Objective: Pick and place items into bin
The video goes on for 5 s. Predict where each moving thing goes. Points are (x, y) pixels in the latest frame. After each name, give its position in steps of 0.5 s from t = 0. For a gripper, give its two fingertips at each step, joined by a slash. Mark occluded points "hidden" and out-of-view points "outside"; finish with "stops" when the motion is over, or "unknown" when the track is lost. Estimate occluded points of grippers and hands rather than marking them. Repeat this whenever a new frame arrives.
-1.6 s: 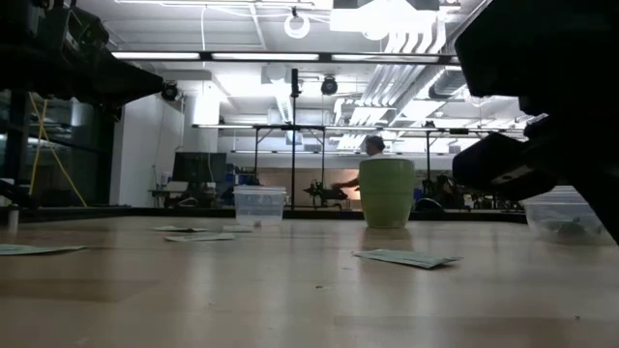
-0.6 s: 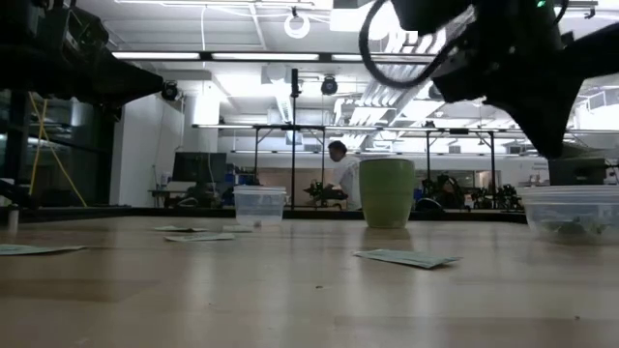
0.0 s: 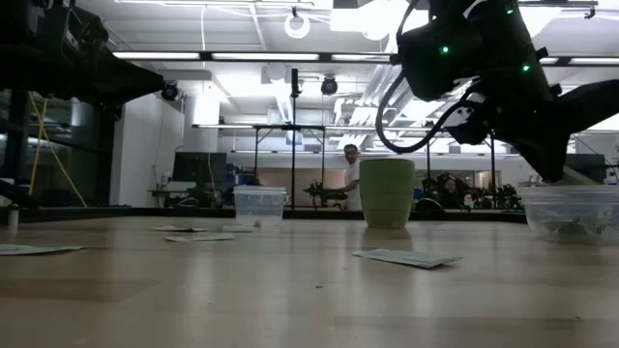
green tea packet: (574, 178) (576, 200) (578, 222) stops
green tea packet: (407, 258) (407, 258) (407, 258) (407, 258) (407, 258) (407, 258) (407, 258) (404, 257) (406, 252) (448, 244) (501, 185)
robot's right gripper: (555, 178)/(551, 177) (539, 160)/(527, 158) (406, 72)/(399, 79) (430, 100)/(427, 104) (399, 83)/(382, 94) (389, 170)/(352, 176) (399, 235)/(358, 230) (407, 268)/(366, 257) (419, 276)/(389, 269) (429, 257)/(421, 257) (499, 193)/(498, 193)

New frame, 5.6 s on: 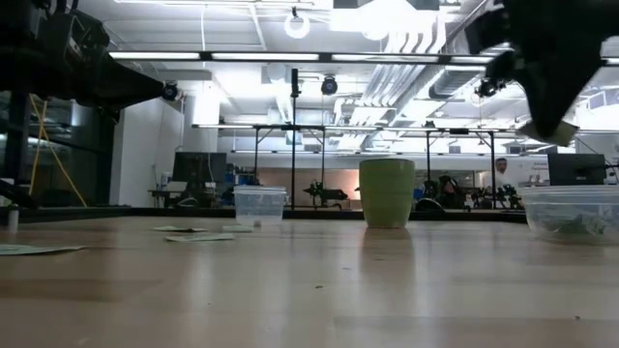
green tea packet: (547, 132) (578, 170) (577, 192) (575, 214) (574, 223) stops
robot's left gripper: (164, 93)/(162, 87) (164, 92)/(162, 86) (164, 92)/(162, 86) (164, 92)/(162, 86) (164, 89)/(162, 84) (166, 88)/(165, 84) (167, 62)/(163, 36) (198, 76)/(190, 56) (224, 134)/(220, 128) (206, 177)/(197, 180) (197, 209)/(183, 216)
robot's right gripper: (540, 137)/(540, 137) (574, 173)/(569, 172) (476, 147)/(467, 147) (417, 97)/(411, 104) (452, 79)/(447, 86) (455, 78)/(452, 84) (453, 83)/(451, 87) (452, 85)/(452, 88) (452, 85)/(452, 88) (453, 89)/(451, 92) (452, 92)/(451, 94)

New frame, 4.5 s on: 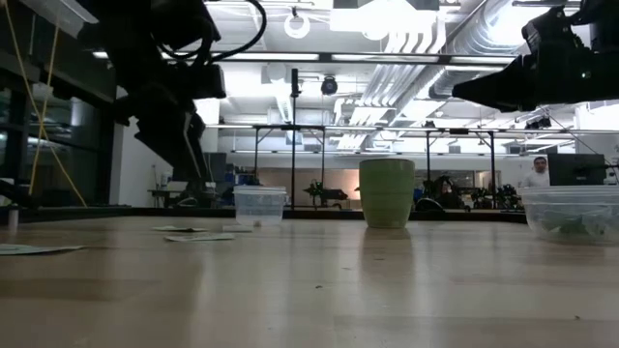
green tea packet: (180, 229) (180, 229) (181, 225) (183, 216) (185, 207) (199, 195) (228, 180) (258, 165) (258, 199) (258, 219) (258, 219)
robot's left gripper: (206, 177)/(197, 180) (197, 209)/(183, 216) (198, 227)/(178, 236) (193, 236)/(179, 238) (194, 231)/(192, 231) (232, 180)/(231, 181) (263, 158)/(263, 159) (266, 162)/(267, 164) (265, 161)/(269, 164) (264, 167)/(262, 171) (255, 170)/(242, 164)

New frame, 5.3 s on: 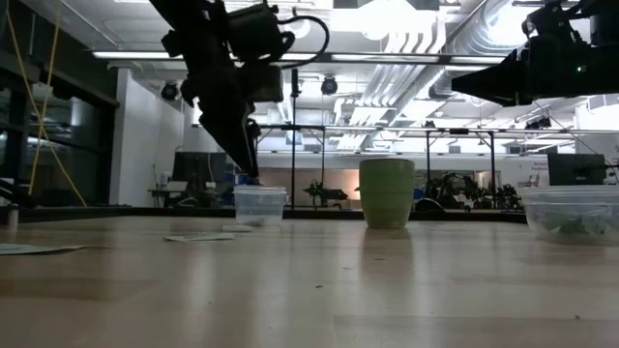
green tea packet: (238, 229) (238, 229) (238, 228) (237, 226) (258, 224) (258, 224) (258, 224) (258, 224) (259, 224) (261, 215) (265, 190)
robot's left gripper: (253, 176)/(246, 170) (241, 223)/(235, 223) (240, 233)/(234, 234) (235, 228)/(234, 228) (254, 179)/(254, 180) (270, 172)/(265, 172) (266, 193)/(262, 196) (265, 219)/(262, 224) (263, 223)/(261, 227) (258, 220)/(258, 221) (282, 186)/(281, 187)

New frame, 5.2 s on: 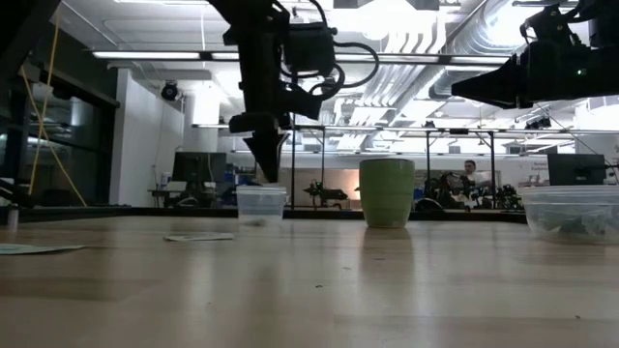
green tea packet: (268, 177) (263, 177) (265, 215) stops
green tea packet: (199, 237) (199, 237) (199, 237) (199, 237) (199, 237) (199, 237) (200, 236) (204, 233) (223, 209) (260, 173) (273, 164)
robot's left gripper: (272, 178)/(270, 179) (265, 174)/(264, 176) (256, 176)/(254, 179) (236, 176)/(235, 176) (254, 168)/(248, 165) (227, 204)/(216, 204) (208, 234)/(198, 243) (210, 238)/(206, 243) (222, 221)/(221, 222) (270, 157)/(270, 159) (268, 164)/(268, 166)
robot's right gripper: (451, 88)/(450, 90) (451, 88)/(450, 90) (451, 90)/(450, 92) (451, 91)/(450, 93) (455, 118)/(453, 119) (458, 113)/(454, 116) (457, 110)/(453, 112) (457, 107)/(453, 109) (457, 106)/(452, 108) (455, 99)/(452, 102) (455, 98)/(452, 100)

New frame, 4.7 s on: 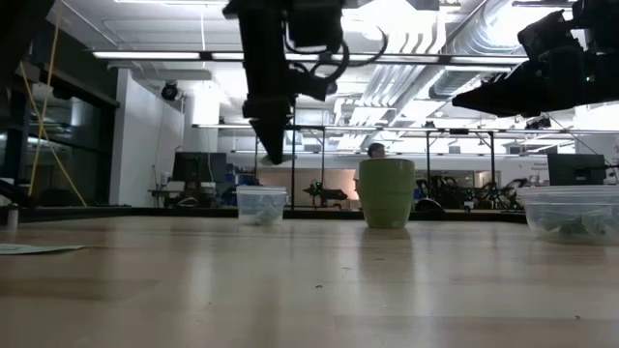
green tea packet: (277, 159) (270, 167) (263, 190) (256, 212) stops
green tea packet: (31, 249) (31, 249) (31, 249) (31, 249) (31, 249) (31, 249) (56, 242) (120, 224) (184, 205) (238, 186) (267, 170)
robot's left gripper: (275, 159)/(275, 161) (267, 167)/(267, 168) (264, 166)/(267, 171) (214, 163)/(216, 163) (141, 179)/(134, 180) (81, 187)/(58, 191) (13, 235)/outside (5, 253)/outside (87, 233)/(83, 236) (239, 178)/(239, 179) (261, 171)/(261, 172)
robot's right gripper: (455, 98)/(451, 100) (455, 98)/(452, 100) (455, 98)/(452, 100) (456, 98)/(452, 100) (456, 98)/(452, 100) (455, 96)/(451, 99) (455, 95)/(451, 98) (455, 92)/(451, 95) (455, 92)/(451, 95) (455, 92)/(451, 95) (454, 82)/(451, 85)

